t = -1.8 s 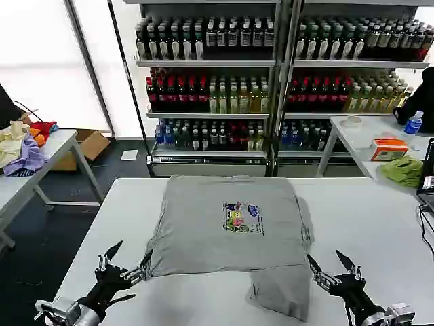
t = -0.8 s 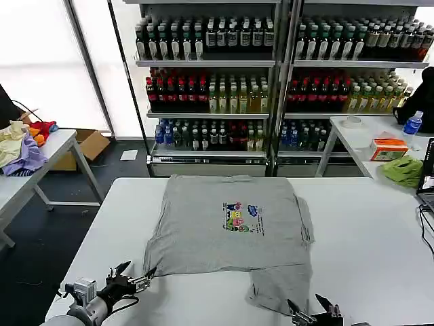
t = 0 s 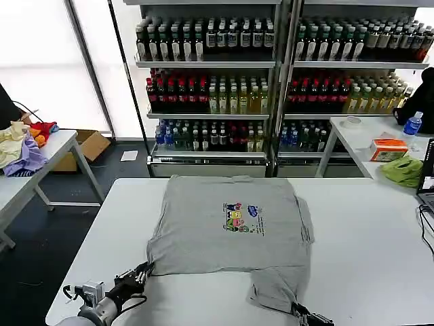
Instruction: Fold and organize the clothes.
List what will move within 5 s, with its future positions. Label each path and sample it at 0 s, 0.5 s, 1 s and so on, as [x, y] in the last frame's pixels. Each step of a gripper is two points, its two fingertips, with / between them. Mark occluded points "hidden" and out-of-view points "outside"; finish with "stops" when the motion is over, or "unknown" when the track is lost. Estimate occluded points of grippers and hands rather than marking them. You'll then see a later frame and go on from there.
gray printed polo shirt: [235, 234] [235, 234] [232, 236] [230, 233] [230, 221] [231, 217] [231, 215] [231, 214] [231, 214] [231, 214] [228, 217]
robot's left gripper: [152, 270]/[153, 270] [154, 268]/[155, 268] [152, 266]/[152, 266] [152, 257]/[153, 257] [153, 235]/[153, 235] [145, 220]/[164, 219] [133, 219]/[153, 218] [140, 234]/[160, 234] [153, 236]/[167, 235] [161, 237]/[162, 237] [156, 241]/[157, 241]
robot's right gripper: [291, 304]/[291, 304] [284, 297]/[284, 297] [286, 302]/[286, 302] [292, 265]/[292, 265] [291, 228]/[291, 228] [272, 213]/[293, 212] [278, 216]/[300, 215] [289, 233]/[312, 232] [294, 243]/[294, 243] [291, 248]/[291, 248] [288, 252]/[288, 252]

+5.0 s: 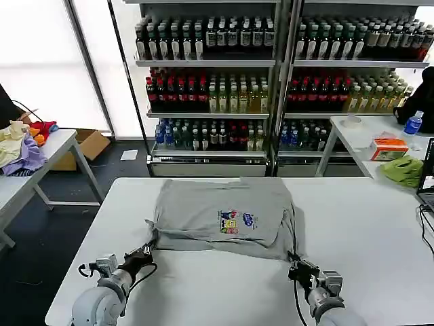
gray printed polo shirt: [228, 217] [225, 230] [222, 245] [220, 249] [220, 250] [220, 250] [219, 250] [218, 249] [217, 249] stops
robot's left gripper: [156, 241]/[157, 241] [148, 253]/[149, 252] [122, 274]/[147, 272] [107, 279]/[133, 278] [119, 239]/[142, 241] [136, 210]/[156, 214] [146, 205]/[164, 209] [155, 209]/[155, 209] [155, 211]/[155, 211] [153, 202]/[153, 202] [145, 199]/[145, 199]
robot's right gripper: [288, 252]/[288, 252] [293, 266]/[293, 266] [284, 287]/[308, 284] [287, 269]/[312, 264] [280, 222]/[301, 215] [271, 196]/[289, 191] [262, 191]/[275, 188] [263, 192]/[263, 192] [260, 193]/[260, 193] [260, 180]/[260, 180] [276, 184]/[276, 184]

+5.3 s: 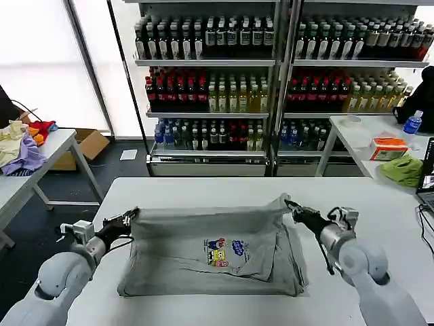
gray printed polo shirt: [214, 251] [216, 256] [218, 261] [219, 264] [219, 264] [210, 264] [194, 263] [192, 262] [191, 261] stops
robot's left gripper: [139, 210]/[139, 210] [126, 239]/[148, 245] [117, 246]/[140, 250] [118, 258]/[143, 257] [140, 264]/[141, 263] [141, 263]/[142, 263] [92, 252]/[93, 252] [87, 228]/[88, 228] [165, 225]/[166, 226] [206, 243]/[228, 251] [203, 236]/[224, 246]
robot's right gripper: [286, 203]/[286, 203] [278, 238]/[298, 239] [298, 233]/[321, 232] [309, 234]/[335, 230] [312, 237]/[338, 233] [310, 240]/[335, 236] [312, 239]/[337, 236] [311, 242]/[336, 239] [311, 249]/[336, 246] [312, 254]/[337, 251] [304, 252]/[329, 248]

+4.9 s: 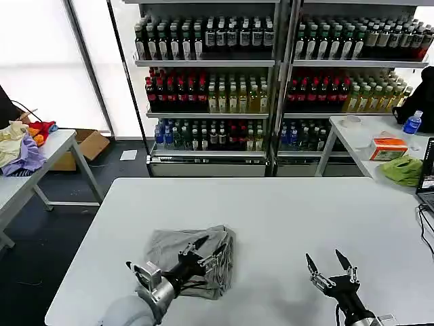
gray printed polo shirt: [189, 263] [189, 263] [190, 263] [192, 263] [159, 256] [118, 247] [87, 237] [125, 232] [159, 245] [165, 249] [165, 248]
robot's left gripper: [209, 241]/[230, 251] [164, 227]/[185, 236] [147, 246]/[165, 251] [156, 259]/[156, 259] [156, 256]/[156, 256] [106, 232]/[107, 232] [55, 205]/[56, 205] [135, 202]/[135, 202] [199, 231]/[219, 237] [158, 201]/[178, 206] [114, 198]/[137, 202]
robot's right gripper: [306, 252]/[331, 249] [298, 253]/[323, 248] [298, 253]/[322, 248] [298, 253]/[322, 248] [299, 252]/[324, 247] [299, 250]/[323, 245] [300, 248]/[324, 244] [304, 253]/[328, 250] [298, 253]/[321, 250] [244, 241]/[264, 238] [208, 242]/[209, 242]

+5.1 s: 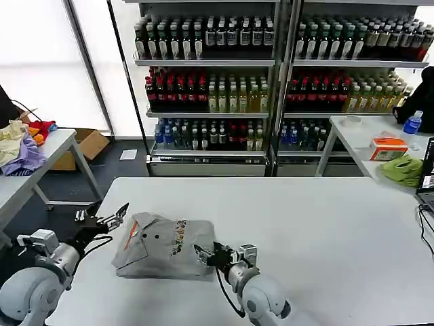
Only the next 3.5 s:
gray printed polo shirt: [165, 248] [173, 247] [200, 246] [236, 243] stops
robot's left gripper: [108, 201]/[131, 203] [90, 209]/[114, 209] [89, 211]/[113, 211] [97, 216]/[121, 216] [98, 218]/[122, 218] [100, 221]/[123, 220] [104, 223]/[127, 222] [109, 225]/[132, 224]
robot's right gripper: [204, 244]/[204, 244] [199, 247]/[199, 247] [231, 244]/[231, 244] [260, 238]/[280, 232] [263, 219]/[283, 212] [239, 232]/[259, 226] [254, 219]/[276, 216] [303, 205]/[327, 204]

